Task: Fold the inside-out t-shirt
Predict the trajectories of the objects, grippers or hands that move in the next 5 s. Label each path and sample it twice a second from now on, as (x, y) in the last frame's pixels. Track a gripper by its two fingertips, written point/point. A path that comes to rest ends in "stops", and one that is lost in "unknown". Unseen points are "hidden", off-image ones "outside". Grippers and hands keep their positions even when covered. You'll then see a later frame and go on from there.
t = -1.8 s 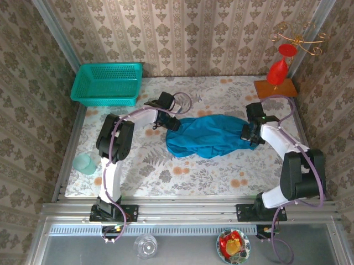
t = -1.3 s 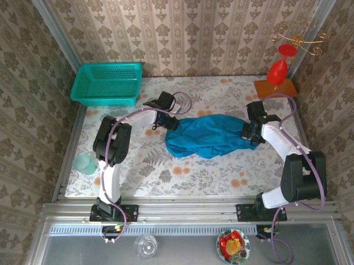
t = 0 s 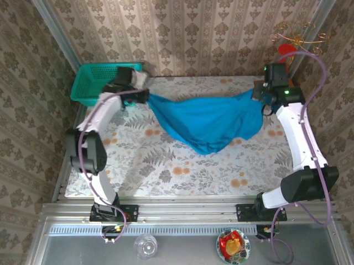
blue t-shirt: (210, 120) (204, 125) (197, 129) (196, 132) stops
robot's left gripper: (148, 97)/(148, 97) (102, 47)/(102, 47) (148, 136)/(148, 136) (149, 145)/(150, 145) (134, 159)/(142, 156) (142, 150)/(149, 148) (144, 147)/(149, 145) (142, 141)/(142, 141) stops
robot's right gripper: (263, 93)/(263, 93) (296, 46)/(296, 47) (256, 137)/(256, 137) (258, 149)/(260, 150) (267, 164)/(271, 169) (255, 151)/(262, 156) (256, 151)/(265, 158) (254, 157)/(261, 164) (238, 158)/(246, 162) (247, 155)/(257, 159) (252, 162)/(260, 166)

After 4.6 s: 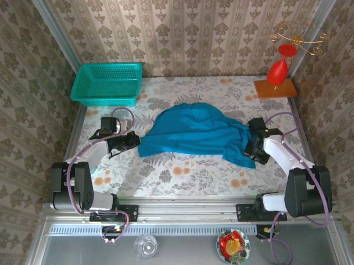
blue t-shirt: (198, 133) (198, 133) (197, 132) (194, 125) (194, 111) (194, 97) (196, 86) (228, 93) (248, 99) (218, 114) (230, 125)
robot's left gripper: (140, 141)/(140, 141) (140, 141)/(140, 141) (140, 141)/(140, 141) (138, 122)/(138, 122) (108, 50)/(108, 50) (133, 85)/(133, 85) (120, 69)/(120, 70) (102, 47)/(102, 47) (127, 69)/(127, 69) (112, 77)/(112, 77) (132, 62)/(132, 62)
robot's right gripper: (249, 156)/(258, 160) (252, 162)/(260, 167) (253, 165)/(255, 166) (278, 109)/(278, 109) (316, 60)/(316, 60) outside (348, 47)/(349, 47) (327, 61)/(327, 61) outside outside (330, 46)/(331, 46)

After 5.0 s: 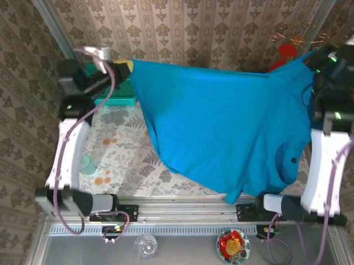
blue t-shirt: (230, 125) (217, 137) (217, 137) (217, 137) (217, 137) (217, 137) (216, 137) (216, 137) (217, 136) (209, 139) (204, 140)
robot's left gripper: (131, 62)/(131, 62) (138, 69)/(143, 69) (154, 113)/(161, 114) (162, 147)/(170, 146) (167, 149)/(171, 148) (154, 139)/(154, 138) (135, 132)/(135, 132) (163, 150)/(171, 151) (157, 149)/(159, 149) (131, 132)/(132, 132) (134, 147)/(139, 147)
robot's right gripper: (332, 46)/(332, 46) (274, 67)/(280, 71) (214, 108)/(220, 109) (177, 149)/(186, 148) (185, 148)/(185, 148) (189, 142)/(189, 142) (186, 145)/(186, 145) (192, 146)/(192, 146) (192, 146)/(192, 146) (178, 143)/(178, 143) (183, 151)/(183, 151)

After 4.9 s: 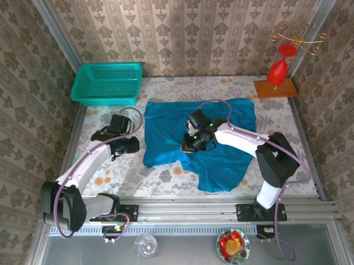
blue t-shirt: (204, 140) (204, 140) (204, 140) (205, 140) (211, 139) (211, 139) (212, 139) (212, 139) (211, 139) (204, 139) (202, 139)
robot's left gripper: (132, 147)/(136, 147) (141, 165)/(148, 164) (146, 163)/(151, 162) (142, 150)/(142, 150) (144, 125)/(144, 125) (163, 125)/(166, 126) (169, 128)/(173, 128) (175, 134)/(176, 134) (149, 115)/(149, 115) (127, 146)/(128, 146) (121, 146)/(121, 146)
robot's right gripper: (183, 151)/(183, 151) (183, 149)/(183, 149) (183, 149)/(184, 149) (185, 148)/(185, 148) (194, 134)/(194, 134) (212, 136)/(213, 136) (213, 138)/(214, 138) (214, 140)/(214, 140) (217, 135)/(223, 137) (234, 159)/(241, 162) (226, 186)/(234, 189)

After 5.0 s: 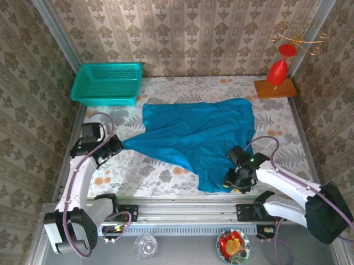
blue t-shirt: (202, 139) (198, 134) (194, 129) (194, 128) (194, 128) (194, 128) (194, 128) (196, 120) (207, 91) (204, 78) (200, 88)
robot's left gripper: (121, 146)/(121, 146) (119, 142)/(119, 142) (122, 139)/(122, 139) (122, 138)/(122, 138) (123, 138)/(123, 137) (124, 137)/(124, 137) (124, 138)/(124, 138) (123, 135)/(123, 135) (115, 98)/(116, 98) (109, 64)/(109, 64) (79, 41)/(80, 41)
robot's right gripper: (226, 185)/(235, 189) (234, 141)/(234, 142) (235, 138)/(242, 142) (225, 141)/(229, 143) (195, 121)/(200, 124) (208, 121)/(216, 124) (206, 119)/(212, 122) (210, 115)/(210, 116) (256, 42)/(256, 42) (320, 13)/(320, 13) (318, 28)/(318, 28)

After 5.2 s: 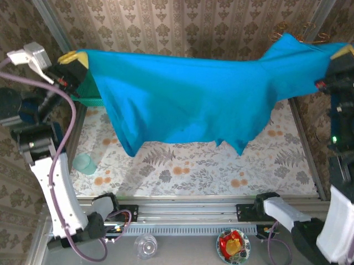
blue t-shirt: (205, 93) (213, 112) (212, 123) (206, 134) (202, 140) (202, 141) (200, 142) stops
robot's left gripper: (84, 53)/(84, 53) (84, 66)/(84, 66) (126, 74)/(126, 74) (138, 89)/(144, 88) (157, 108)/(162, 108) (157, 130)/(161, 129) (149, 131)/(153, 130) (151, 124)/(155, 123) (155, 132)/(159, 131) (154, 131)/(159, 131) (154, 114)/(159, 113)
robot's right gripper: (348, 45)/(348, 46) outside (282, 43)/(282, 43) (239, 68)/(247, 70) (232, 89)/(242, 93) (237, 115)/(247, 122) (247, 115)/(255, 124) (216, 88)/(224, 93) (211, 91)/(218, 96) (198, 85)/(203, 91) (218, 75)/(225, 80)

